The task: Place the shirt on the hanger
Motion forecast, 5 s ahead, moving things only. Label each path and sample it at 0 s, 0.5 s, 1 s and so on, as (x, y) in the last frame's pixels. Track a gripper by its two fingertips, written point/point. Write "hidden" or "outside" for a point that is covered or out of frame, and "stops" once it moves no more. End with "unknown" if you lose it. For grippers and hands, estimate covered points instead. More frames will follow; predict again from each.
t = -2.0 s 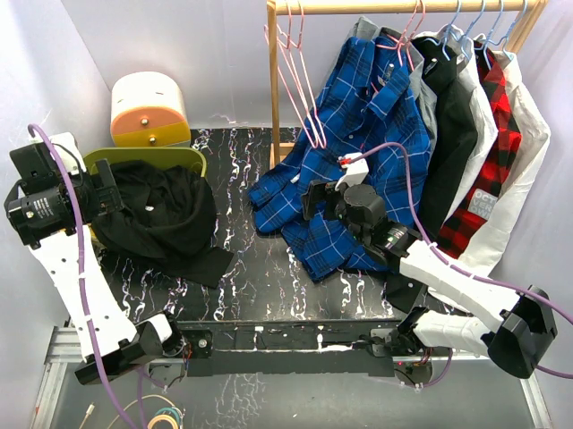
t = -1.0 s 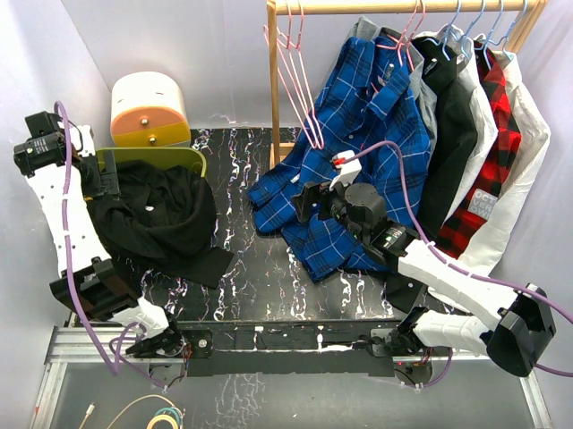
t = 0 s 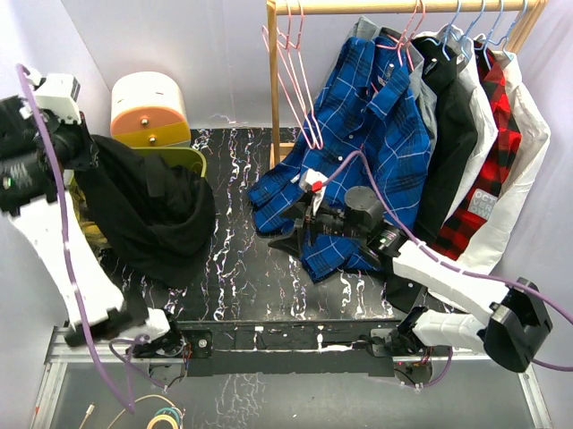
black shirt: (149, 211) (150, 210) (147, 211) (140, 207) (138, 197) (177, 206) (187, 246) (191, 253) (191, 257) stops
robot's left gripper: (96, 146)/(98, 146) (93, 143)/(96, 144) (91, 130)/(94, 131) (92, 136)/(94, 136) (52, 126)/(55, 127) (51, 138)/(55, 138) (132, 184)/(133, 184) (143, 188)/(145, 188) (107, 179)/(141, 172) (78, 170)/(118, 159) (106, 193)/(145, 189)
robot's right gripper: (268, 242)/(279, 214) (223, 201)/(232, 170) (216, 242)/(214, 211) (190, 226)/(189, 195) (160, 166)/(162, 163) (251, 149)/(253, 144) (259, 203)/(261, 201) (232, 218)/(243, 207) (273, 202)/(299, 181) (288, 89)/(311, 90) (297, 105)/(307, 106)

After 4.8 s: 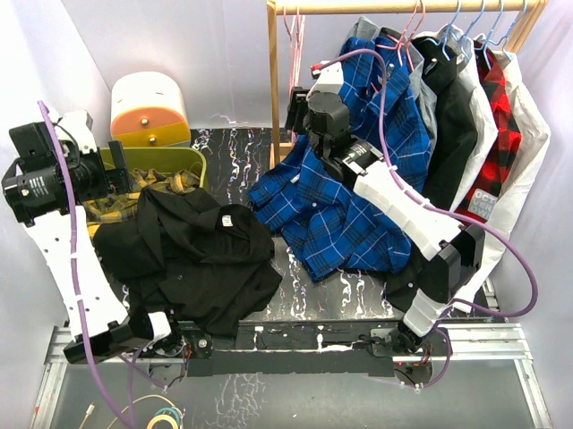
pink wire hanger: (298, 76) (305, 79) (334, 95) (364, 131) (371, 191) (336, 224) (299, 236) (272, 230) (271, 231) (277, 235) (264, 225)
robot's left gripper: (92, 188)/(133, 181) (161, 193)/(197, 202) (173, 195)/(209, 205) (187, 202)/(214, 218) (198, 206)/(219, 221) (206, 205)/(207, 206) (205, 192)/(206, 193) (206, 187)/(207, 188) (197, 184)/(198, 184) (194, 184)/(195, 184) (199, 184)/(200, 185)
robot's right gripper: (289, 107)/(308, 107) (303, 105)/(305, 105) (334, 97)/(336, 97) (361, 176)/(364, 175) (375, 230)/(377, 230) (350, 275)/(351, 275) (322, 258)/(323, 258) (290, 265)/(291, 264) (288, 260)/(289, 259) (304, 265)/(305, 264) (283, 250)/(284, 249)

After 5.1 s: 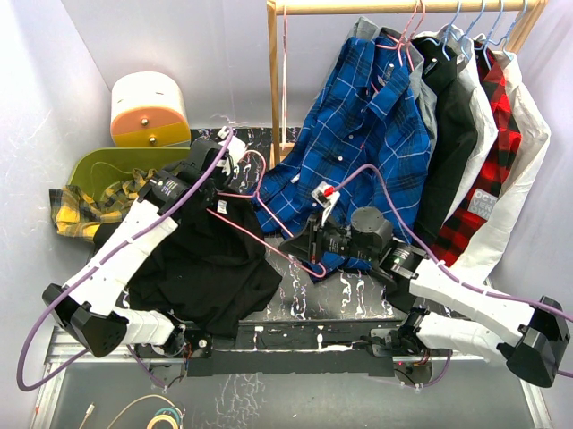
black shirt: (193, 253) (196, 250) (193, 248) (190, 250) (188, 253) (185, 253) (185, 253) (185, 253) (185, 253) (185, 254) (176, 245)
pink wire hanger: (260, 221) (239, 202) (210, 197) (199, 198) (194, 204) (197, 202) (198, 201) (198, 201) (195, 201) (195, 195) (190, 176)
robot's left gripper: (199, 184)/(200, 185) (194, 174)/(195, 175) (192, 172)/(194, 173) (190, 178)/(195, 180) (182, 191)/(208, 213) (157, 165)/(179, 186) (165, 168)/(181, 192) (177, 174)/(186, 198) (184, 187)/(187, 196) (183, 190)/(184, 191) (174, 173)/(175, 175)
robot's right gripper: (278, 246)/(279, 244) (254, 230)/(255, 229) (223, 220)/(224, 219) (208, 218)/(209, 218) (210, 233)/(210, 232) (214, 227)/(215, 226) (215, 227)/(216, 226) (215, 227)/(215, 226) (214, 228)/(215, 227) (218, 223)/(223, 210) (268, 225)/(277, 203)

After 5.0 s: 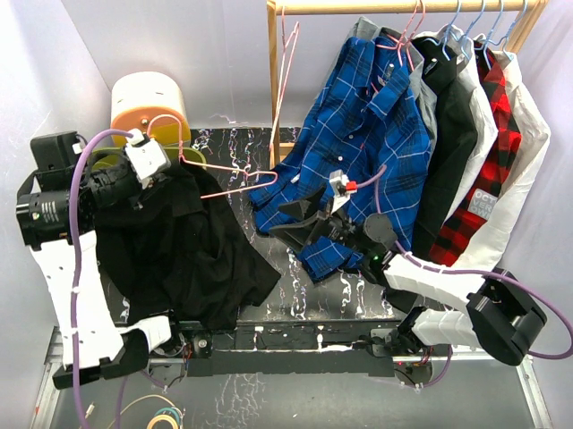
black shirt: (176, 245) (177, 245) (177, 245) (178, 247) (183, 249) (188, 250) (190, 249) (190, 238) (181, 210) (177, 181) (191, 218)
pink wire hanger: (190, 175) (191, 176) (190, 176) (189, 179) (185, 195) (184, 199) (180, 194) (164, 185) (157, 156) (146, 130) (167, 169)
robot's left gripper: (173, 173)/(175, 175) (174, 174)/(175, 177) (173, 176)/(174, 178) (173, 179)/(174, 181) (168, 190)/(169, 192) (165, 194)/(166, 197) (159, 188)/(160, 190) (148, 178)/(150, 180) (145, 161)/(147, 162) (115, 119)/(118, 120) (147, 161)/(149, 162)
robot's right gripper: (268, 229)/(276, 207) (238, 239)/(244, 222) (228, 231)/(231, 224) (227, 233)/(227, 232) (264, 200)/(264, 199) (277, 190)/(278, 189) (277, 194)/(278, 194) (218, 204)/(220, 204) (176, 174)/(177, 175) (186, 108)/(187, 108) (171, 202)/(177, 204)

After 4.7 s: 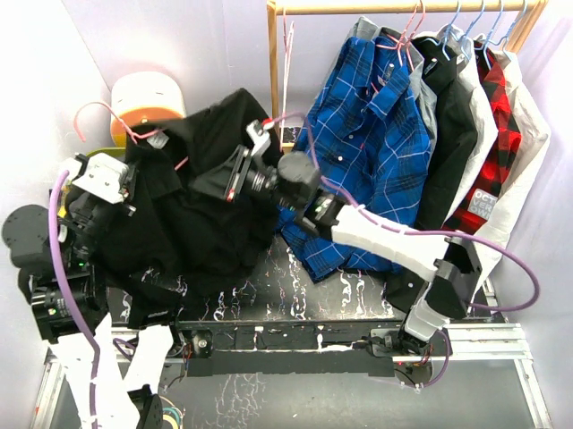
black shirt: (186, 204) (194, 229) (200, 247) (198, 252) (197, 253) (199, 253) (201, 253) (211, 254) (229, 256) (251, 255) (274, 238)
pink wire hanger: (158, 156) (174, 181) (193, 213) (200, 231) (203, 233) (204, 237) (204, 239) (221, 227) (254, 218) (292, 219) (336, 188)
robot's left gripper: (137, 150)/(140, 151) (149, 166)/(152, 168) (182, 212)/(183, 213) (189, 230)/(190, 233) (192, 229)/(193, 232) (193, 229)/(194, 231) (195, 236)/(196, 239) (190, 227)/(195, 236) (185, 225)/(191, 238) (149, 179)/(185, 203) (97, 162)/(147, 173)
robot's right gripper: (188, 184)/(189, 184) (186, 223)/(190, 201) (272, 267)/(273, 220) (274, 250)/(276, 215) (261, 243)/(263, 225) (251, 231)/(251, 228) (247, 238)/(246, 235) (251, 237)/(250, 234) (291, 229)/(292, 227) (321, 248)/(323, 247) (355, 216)/(357, 215)

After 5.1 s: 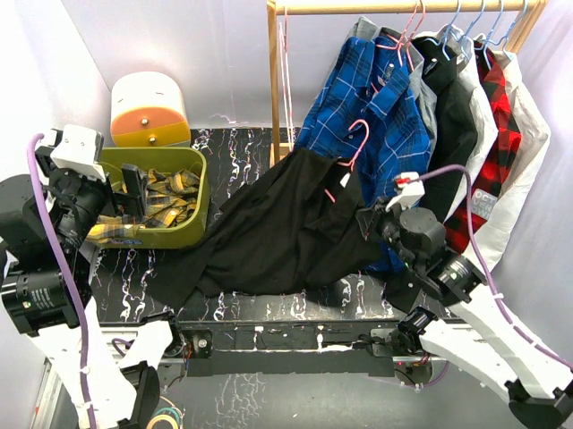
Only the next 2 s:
black shirt: (276, 234) (300, 192) (319, 158) stops
pink wire hanger: (339, 181) (355, 116) (373, 69) (370, 65) (364, 66)
robot's left gripper: (96, 162)/(147, 173) (96, 170)/(145, 175) (132, 193)/(168, 195) (109, 204)/(149, 199) (99, 208)/(141, 201)
robot's right gripper: (356, 211)/(358, 211) (357, 142)/(360, 141) (385, 106)/(389, 106) (389, 75)/(393, 75) (371, 100)/(374, 100)

